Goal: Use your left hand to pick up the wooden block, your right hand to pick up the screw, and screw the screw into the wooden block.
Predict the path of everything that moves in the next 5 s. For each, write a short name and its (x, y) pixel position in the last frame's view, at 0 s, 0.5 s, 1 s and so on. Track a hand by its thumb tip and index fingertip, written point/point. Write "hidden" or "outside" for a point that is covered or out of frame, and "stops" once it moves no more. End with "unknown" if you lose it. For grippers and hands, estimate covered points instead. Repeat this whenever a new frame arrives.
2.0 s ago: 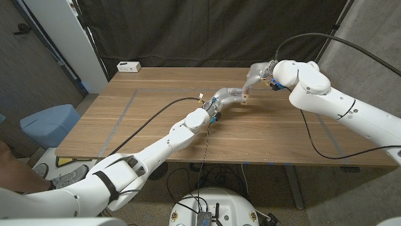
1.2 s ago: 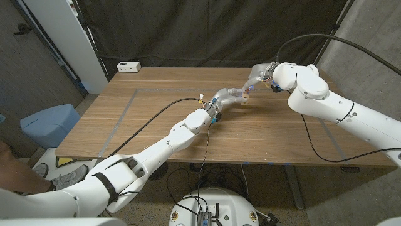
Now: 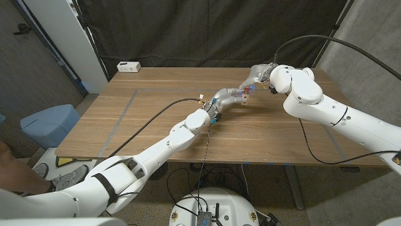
right hand: (241, 89)/(251, 89) (242, 89)/(251, 89) (243, 90)/(252, 89) (243, 92)/(251, 89) (244, 93)/(248, 89) stops

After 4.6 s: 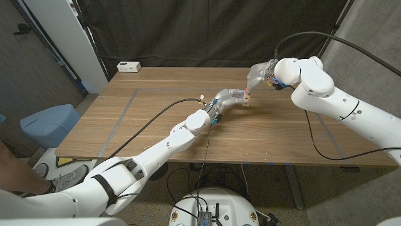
right hand: (248, 91)/(247, 88) (247, 92)/(248, 88) (246, 93)/(249, 89) (246, 93)/(250, 89) (245, 93)/(251, 89) (244, 91)/(252, 90) stops

